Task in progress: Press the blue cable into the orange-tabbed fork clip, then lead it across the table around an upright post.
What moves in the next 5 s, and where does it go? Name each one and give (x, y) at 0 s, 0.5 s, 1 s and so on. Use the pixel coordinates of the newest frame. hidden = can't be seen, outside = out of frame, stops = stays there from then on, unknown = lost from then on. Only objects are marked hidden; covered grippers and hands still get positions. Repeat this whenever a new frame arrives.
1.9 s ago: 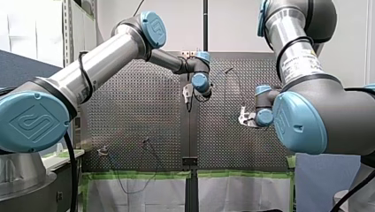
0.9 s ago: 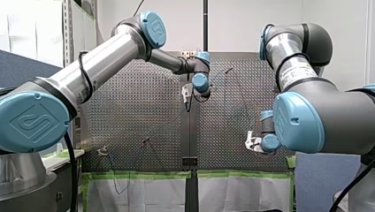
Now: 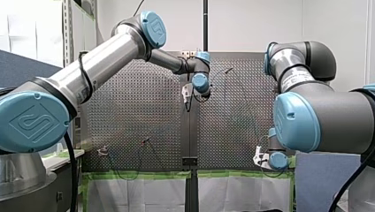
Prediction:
robot's left gripper: (207, 93) (207, 94) (208, 97) (207, 91) (206, 91) (203, 86) (205, 85) (208, 80) (215, 67) (214, 57) (215, 55)

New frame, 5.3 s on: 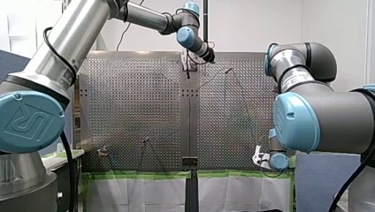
robot's left gripper: (213, 58) (208, 62) (208, 62) (207, 64) (202, 52) (197, 41) (198, 58) (194, 69) (192, 79) (189, 88) (183, 97)

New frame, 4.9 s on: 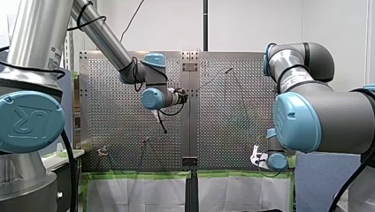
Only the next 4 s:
robot's left gripper: (184, 95) (177, 104) (174, 115) (173, 120) stops

